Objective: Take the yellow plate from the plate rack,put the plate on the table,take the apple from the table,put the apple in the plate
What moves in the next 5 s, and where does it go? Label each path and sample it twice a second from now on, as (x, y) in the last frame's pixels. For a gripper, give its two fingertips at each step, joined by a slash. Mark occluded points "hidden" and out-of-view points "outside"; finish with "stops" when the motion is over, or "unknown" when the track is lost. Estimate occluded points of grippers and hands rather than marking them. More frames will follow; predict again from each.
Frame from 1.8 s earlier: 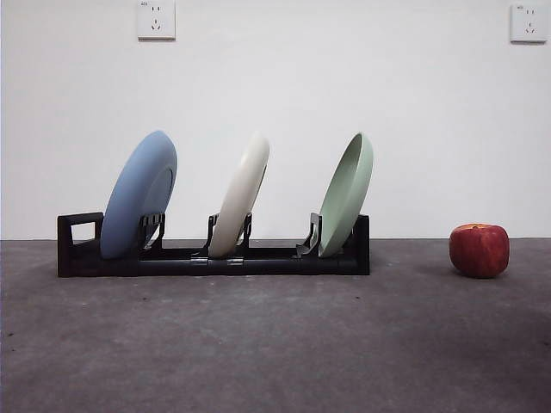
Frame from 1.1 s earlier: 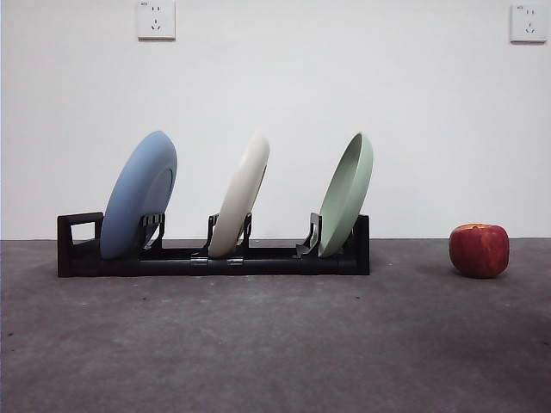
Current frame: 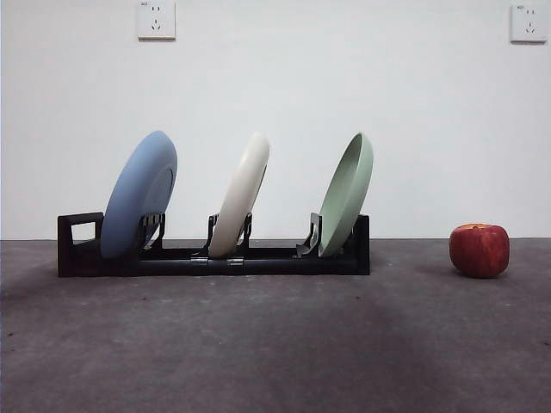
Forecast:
pale yellow plate: (239, 195) (239, 195) (239, 195) (239, 195) (239, 195) (240, 195) (244, 179) (246, 47) (200, 0) (217, 184) (225, 289)
left gripper: outside outside (183, 53)/(188, 49) (228, 119)/(254, 106) (232, 168)/(282, 146) (263, 155)/(268, 150) (265, 146)/(270, 142) outside outside (219, 212)/(222, 202) (231, 306)/(232, 293)

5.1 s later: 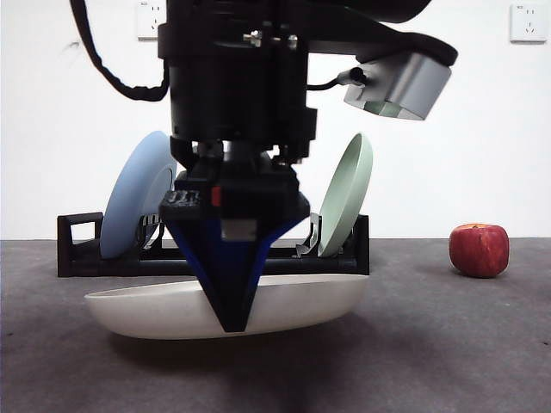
pale yellow plate: (226, 305) (223, 329) stops
red apple: (480, 250) (480, 250) (480, 250) (480, 250) (480, 250) (480, 250) (485, 236) (429, 111) (256, 126) (247, 210) (247, 269)
left gripper: (234, 331)/(234, 317) (316, 282)/(272, 241) outside outside outside outside outside outside outside outside outside
right gripper: outside outside (508, 79)/(549, 108) (485, 149)/(549, 169) (450, 216)/(521, 233) (443, 250)/(512, 266) (451, 237)/(514, 250) (387, 108)/(463, 127) (206, 117)/(297, 155) (199, 204)/(288, 227) (196, 267)/(290, 284)

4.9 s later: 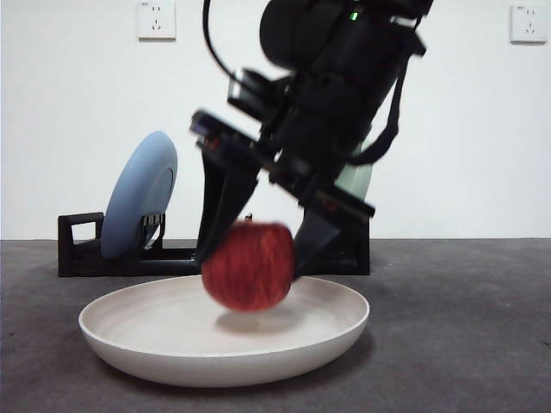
red apple: (248, 266) (244, 281) (240, 291) stops
right gripper: (198, 264)/(290, 281) (190, 279)/(289, 300) (195, 235)/(299, 272) (264, 88)/(357, 130) (344, 0)/(418, 17) outside outside outside outside outside outside

